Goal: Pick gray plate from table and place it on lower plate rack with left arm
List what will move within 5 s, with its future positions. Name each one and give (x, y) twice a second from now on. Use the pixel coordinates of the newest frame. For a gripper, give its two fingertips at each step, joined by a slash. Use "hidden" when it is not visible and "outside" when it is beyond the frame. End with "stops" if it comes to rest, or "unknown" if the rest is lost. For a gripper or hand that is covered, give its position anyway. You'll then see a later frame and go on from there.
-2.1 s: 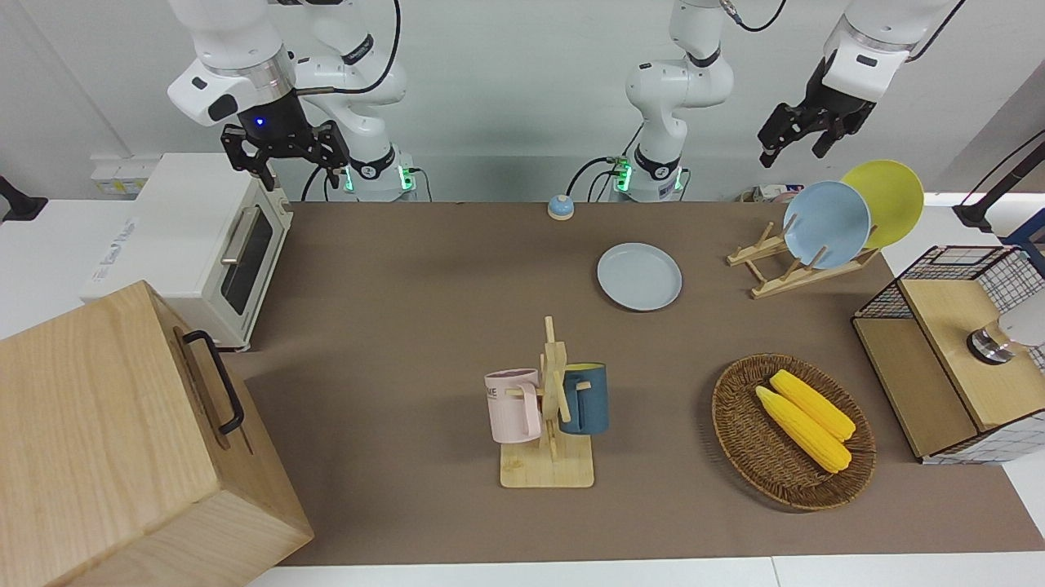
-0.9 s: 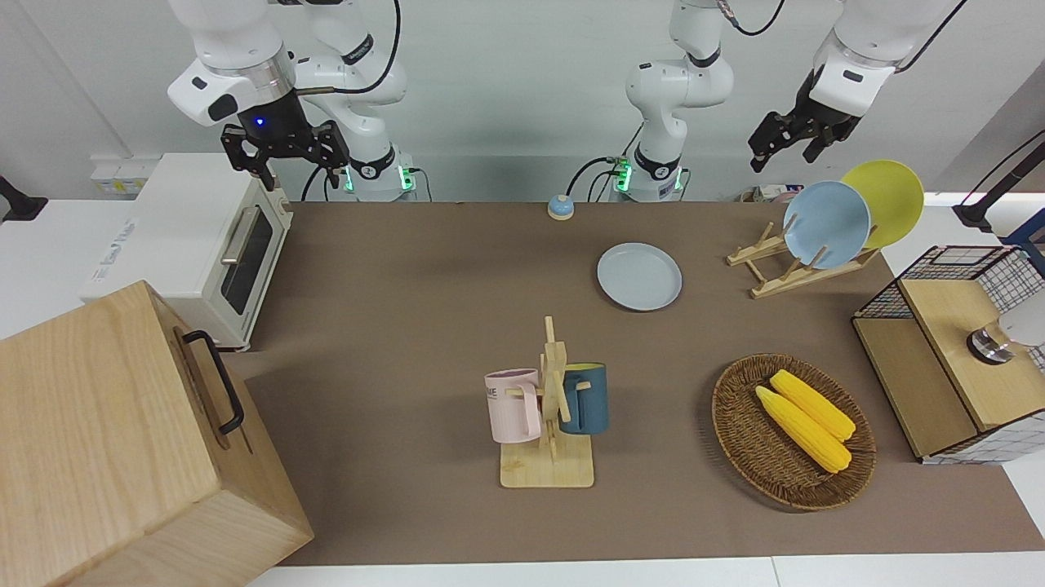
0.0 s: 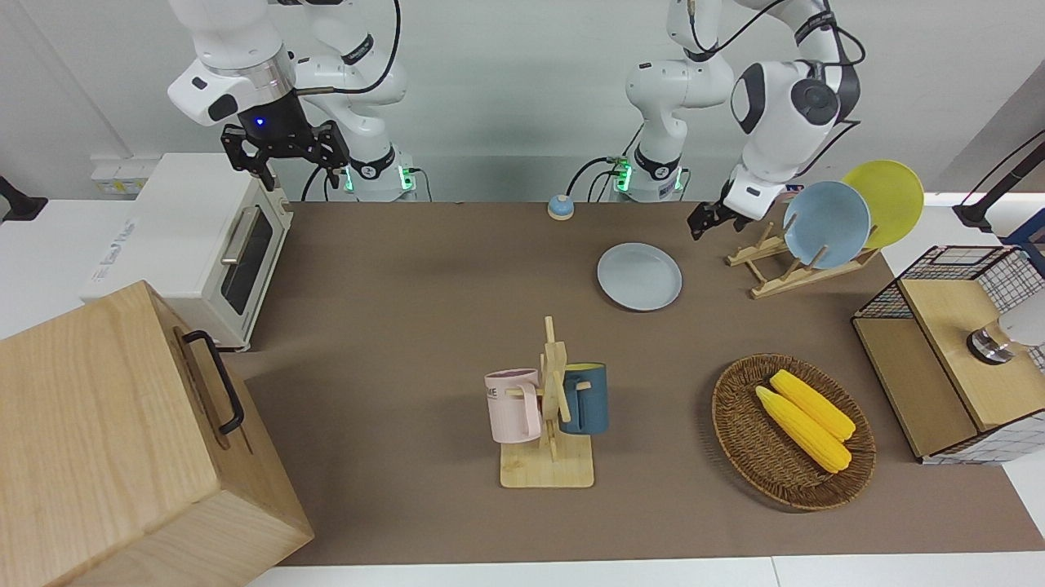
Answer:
gray plate: (638, 276) (638, 276) (638, 276) (638, 276) (638, 277) (638, 276) (637, 274) (641, 267) (647, 254) (682, 230) (722, 214)
right gripper: (696, 240)/(736, 232) (683, 252)/(721, 245) (668, 270)/(699, 262) (661, 277)/(676, 274) (663, 273)/(669, 274) (663, 268)/(669, 270) (663, 263)/(669, 266) (669, 252)/(675, 256) (678, 238)/(684, 242) (709, 210)/(716, 213) (743, 191)/(751, 195)

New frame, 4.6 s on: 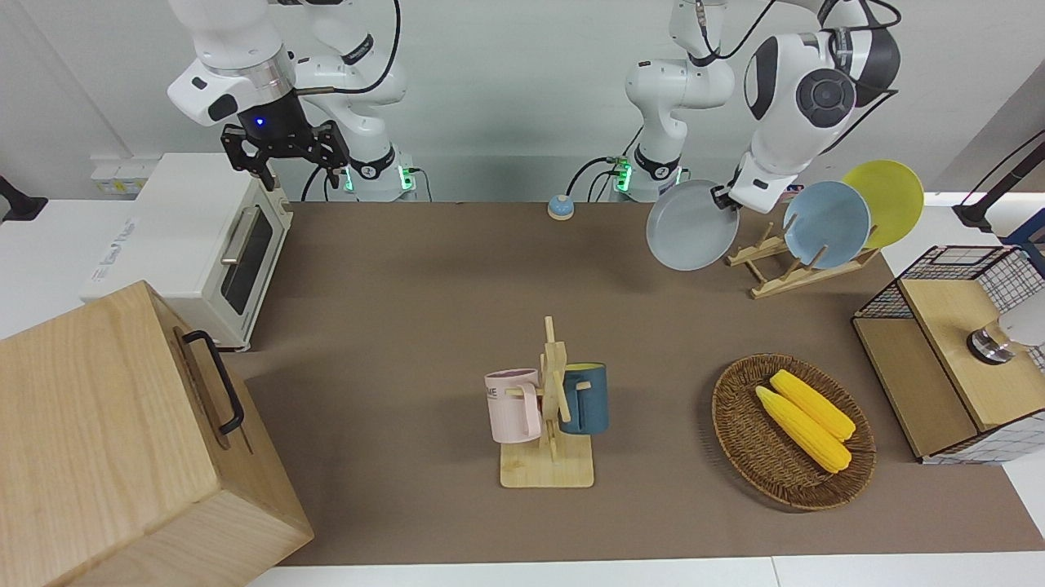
gray plate: (692, 225) (730, 211) (767, 198) (785, 200) (789, 212) (786, 224) (780, 236) (776, 246) stops
right gripper: (717, 204)/(723, 207) (750, 188)/(757, 191) (783, 173)/(791, 176) (797, 173)/(805, 176) (798, 184)/(806, 188) (793, 196)/(801, 200) (786, 209)/(794, 212) (779, 218)/(791, 221) (768, 218)/(800, 219) (751, 213)/(805, 212) (742, 208)/(803, 203)

